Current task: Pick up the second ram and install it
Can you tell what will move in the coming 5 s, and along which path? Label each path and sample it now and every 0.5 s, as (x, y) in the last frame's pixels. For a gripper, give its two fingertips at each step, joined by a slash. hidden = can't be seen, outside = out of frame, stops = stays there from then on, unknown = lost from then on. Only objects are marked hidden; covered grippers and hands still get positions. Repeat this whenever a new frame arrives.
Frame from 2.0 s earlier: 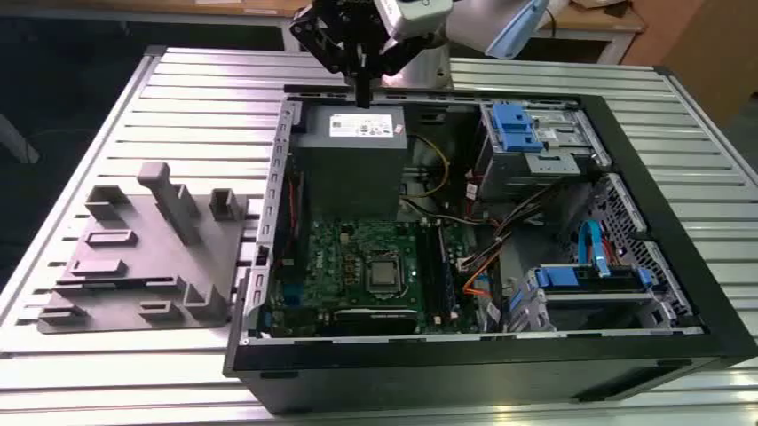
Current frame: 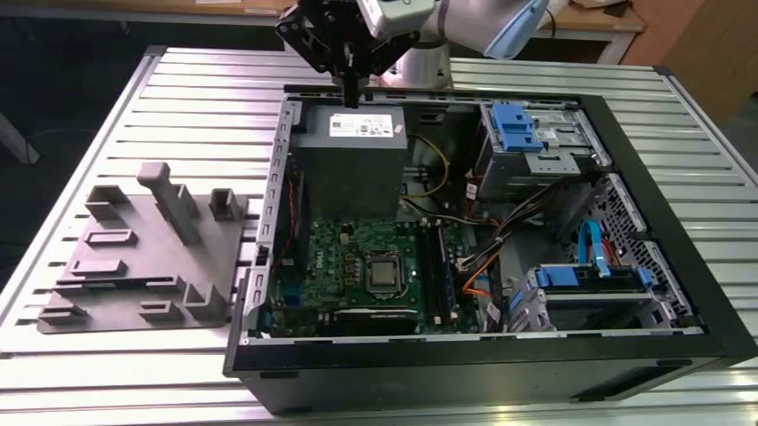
gripper: (351, 112)/(351, 112) (341, 112)/(341, 112) (329, 113)/(329, 113) (316, 113)/(316, 113) (305, 113)/(305, 113) (294, 113)/(294, 113) (285, 113)/(285, 113) (273, 113)/(273, 113) (258, 114)/(258, 114) (243, 114)/(243, 114) (227, 115)/(227, 115)

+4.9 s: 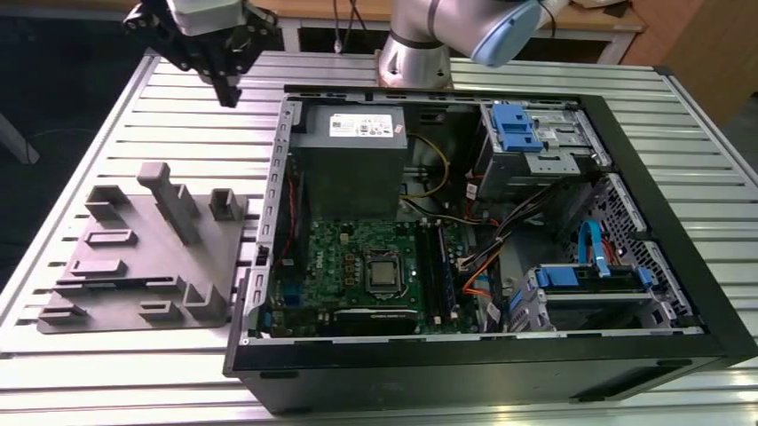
gripper: (230, 114)/(230, 114) (213, 115)/(213, 115) (197, 118)/(197, 118) (182, 121)/(182, 121) (168, 125)/(168, 125) (157, 131)/(157, 131) (148, 138)/(148, 138) (140, 144)/(140, 144) (132, 151)/(132, 151) (123, 158)/(123, 158) (114, 164)/(114, 164)

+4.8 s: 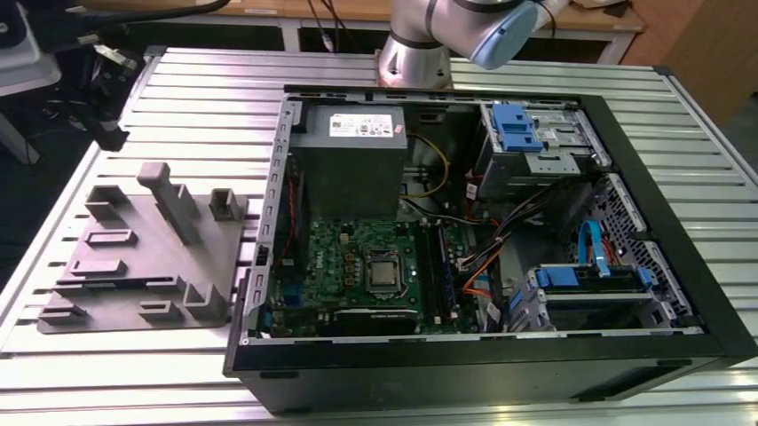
gripper: (118, 162)/(118, 162) (110, 168)/(110, 168) (101, 175)/(101, 175) (94, 181)/(94, 181) (86, 188)/(86, 188) (80, 194)/(80, 194) (78, 196)/(78, 196) (78, 197)/(78, 197) (80, 203)/(80, 203) (81, 209)/(81, 209) (82, 216)/(82, 216)

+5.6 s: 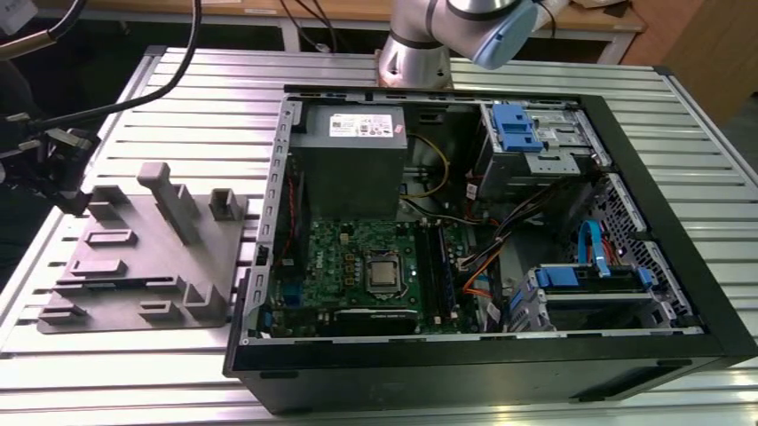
gripper: (84, 224)/(84, 224) (85, 229)/(85, 229) (88, 235)/(88, 235) (90, 242)/(90, 242) (90, 249)/(90, 249) stops

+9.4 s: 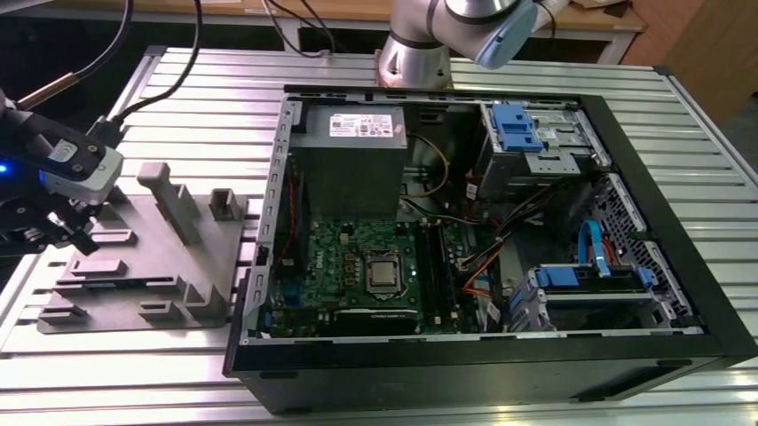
gripper: (93, 263)/(93, 263) (93, 264)/(93, 264) (93, 265)/(93, 265) (93, 266)/(93, 266) (94, 268)/(94, 268) (94, 269)/(94, 269) (94, 271)/(94, 271) (95, 272)/(95, 272) (95, 272)/(95, 272) (98, 272)/(98, 272) (102, 276)/(102, 276)

